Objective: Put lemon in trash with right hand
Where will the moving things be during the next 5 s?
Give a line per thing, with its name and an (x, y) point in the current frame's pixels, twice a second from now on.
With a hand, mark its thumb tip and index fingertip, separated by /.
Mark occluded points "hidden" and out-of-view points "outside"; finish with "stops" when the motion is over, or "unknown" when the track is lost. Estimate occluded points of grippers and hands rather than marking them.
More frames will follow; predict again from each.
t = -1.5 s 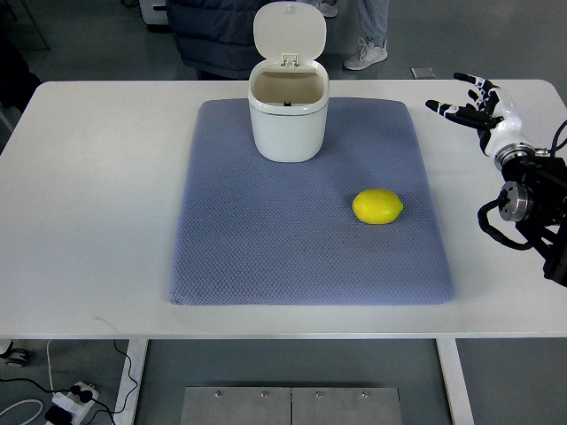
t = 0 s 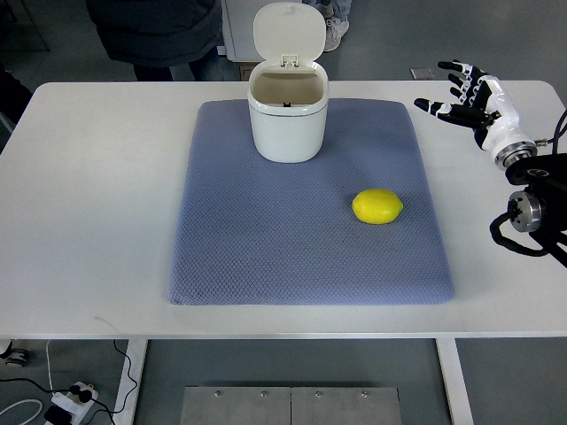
yellow lemon: (377, 206) (377, 206) (377, 206) (377, 206) (377, 206) (379, 209) (379, 207) (381, 199) (389, 164) (400, 116) (407, 71)
black and white robot hand: (415, 102)/(439, 65) (408, 146)/(422, 103) (401, 190)/(404, 142) (390, 225)/(385, 173) (380, 231)/(374, 181) (379, 229)/(372, 188) (379, 226)/(371, 188) (381, 217)/(374, 180) (388, 181)/(383, 143) (397, 134)/(395, 94) (403, 90)/(403, 48)

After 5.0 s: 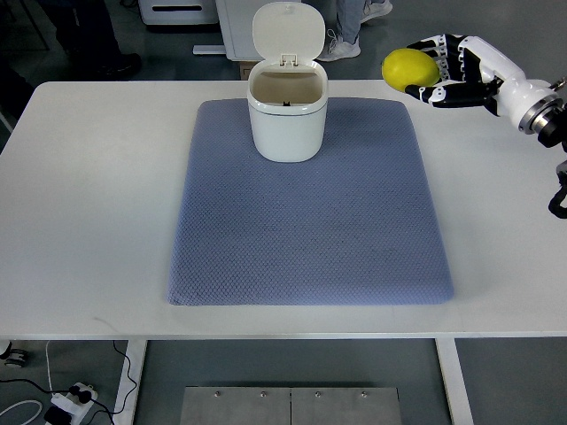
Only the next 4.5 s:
yellow lemon: (410, 71) (346, 75) (309, 70) (303, 71) (305, 72) hidden hidden hidden hidden hidden
black and white robot hand: (407, 89)/(407, 48) (342, 92)/(341, 52) (304, 86)/(304, 49) (298, 85)/(299, 50) (299, 86)/(301, 51) (304, 91)/(305, 50) (308, 96)/(309, 49) (371, 91)/(376, 44) (444, 88)/(458, 52) (466, 93)/(489, 78)

